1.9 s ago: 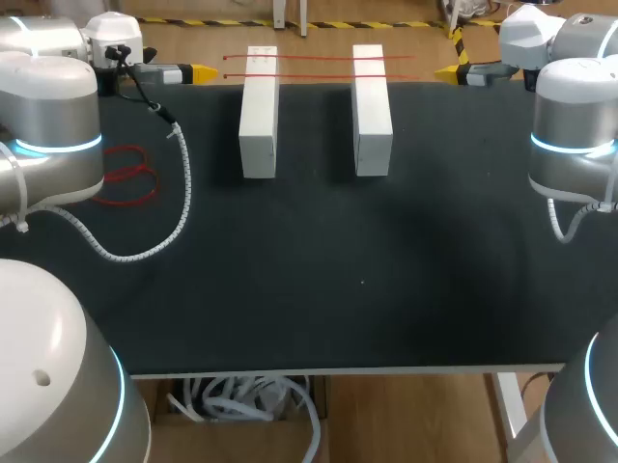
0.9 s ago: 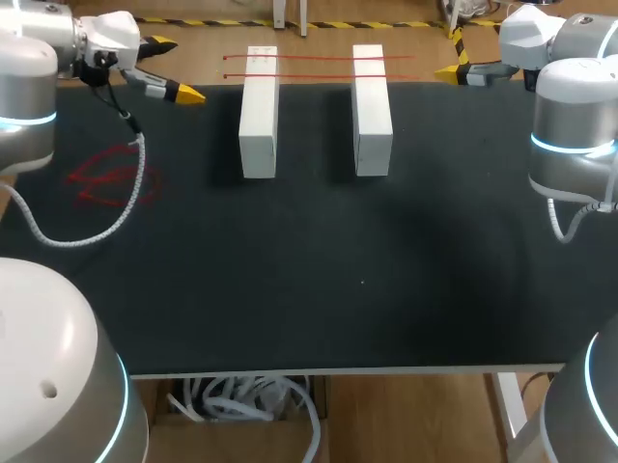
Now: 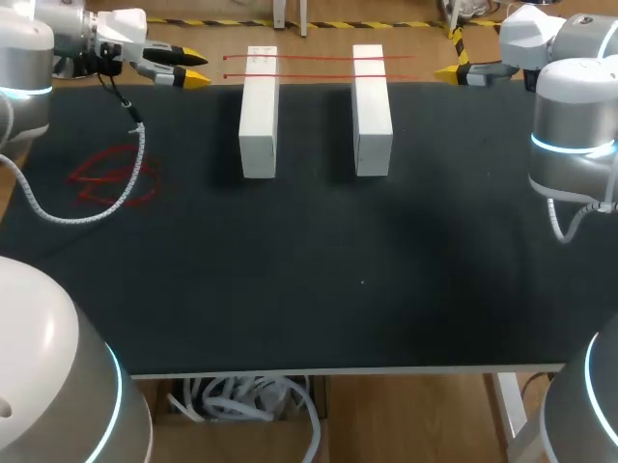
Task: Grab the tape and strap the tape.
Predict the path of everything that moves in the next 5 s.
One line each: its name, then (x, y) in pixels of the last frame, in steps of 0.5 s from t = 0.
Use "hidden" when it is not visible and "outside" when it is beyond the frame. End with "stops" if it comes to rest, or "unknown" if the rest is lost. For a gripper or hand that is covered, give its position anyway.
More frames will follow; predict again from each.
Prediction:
red zip tie: (320, 76) (320, 76) (320, 76) (320, 76) (320, 76) (320, 76) (320, 76) (320, 76) (320, 75) (325, 87) (331, 89)
robot's left gripper: (201, 69) (206, 68) (214, 72) (222, 74) (225, 74) (221, 78) (224, 73) (226, 75) (226, 75) (226, 77) (239, 55)

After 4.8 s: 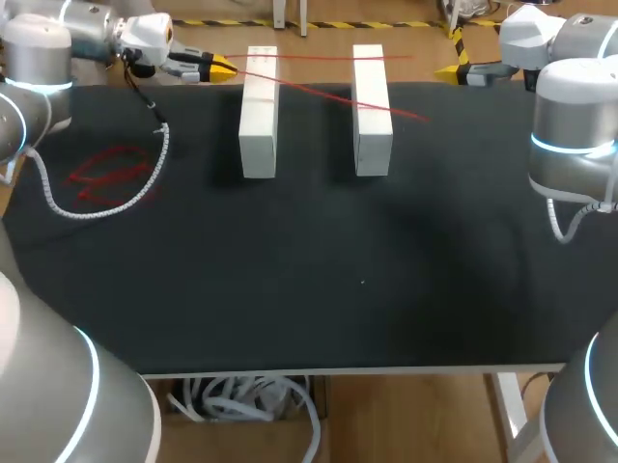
red zip tie: (328, 95) (336, 80) (344, 64) (355, 46) (367, 27) (380, 8) (384, 6) (383, 5) (384, 6) (385, 8) (391, 5)
robot's left gripper: (230, 69) (249, 38) (257, 18) outside outside outside outside outside outside outside outside

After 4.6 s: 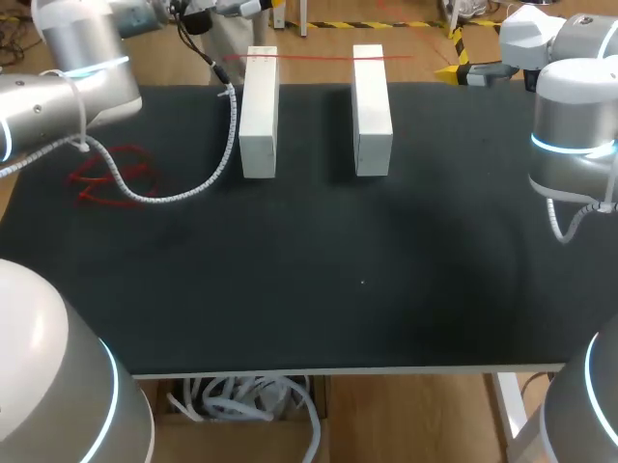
red zip tie: (385, 8) (392, 5) (399, 2) stops
robot's right gripper: (468, 51) (468, 51) (468, 51) (468, 51) (468, 51) (468, 51) (463, 61) (461, 45) (466, 46) (462, 39) (462, 37)

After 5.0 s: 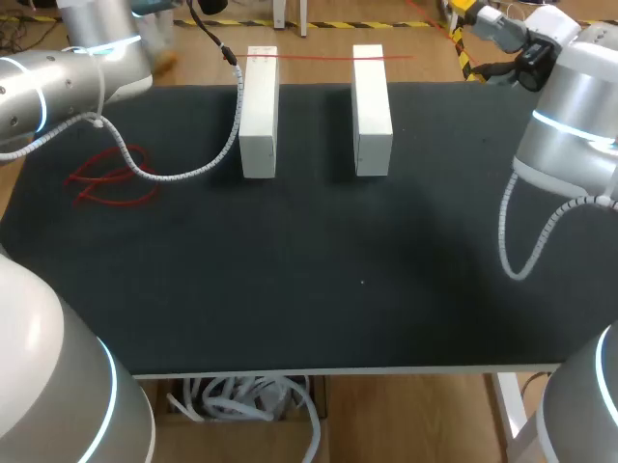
red zip tie: (404, 1) (404, 1) (404, 1) (406, 1) (409, 1) (409, 2) (406, 5) (403, 8) (403, 20) (406, 37) (409, 51)
robot's right gripper: (462, 37) (461, 50) (461, 35) (458, 33) (457, 36) (467, 37) (474, 39) (474, 39) (471, 37) (468, 32) (468, 32)

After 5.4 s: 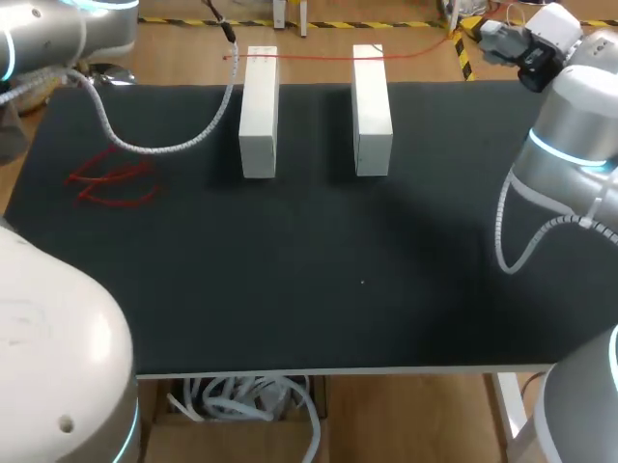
red zip tie: (410, 55) (408, 56) (403, 65) (402, 67) (403, 68) (407, 68) (411, 67) (411, 68) (411, 67) (416, 63) (417, 61)
robot's right gripper: (468, 28) (464, 27) (464, 31) (465, 32) (465, 37) (463, 29) (462, 27) (460, 24) (456, 18) (457, 21) (461, 14)

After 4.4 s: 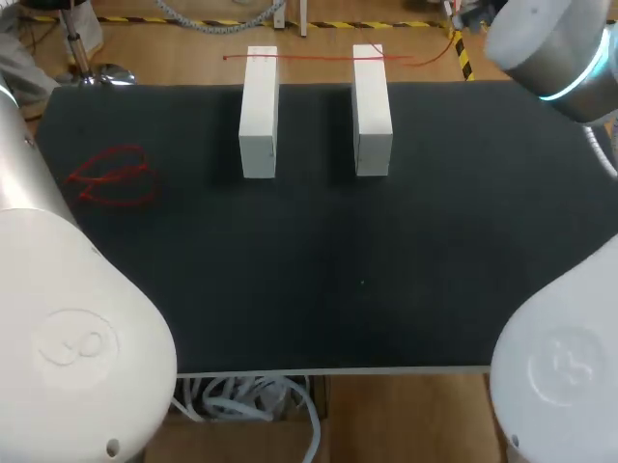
robot's right gripper: (458, 20) (461, 14) (456, 16) (458, 16) (459, 15) (461, 8) (452, 9) (444, 11) (440, 6) (434, 6) (424, 2)

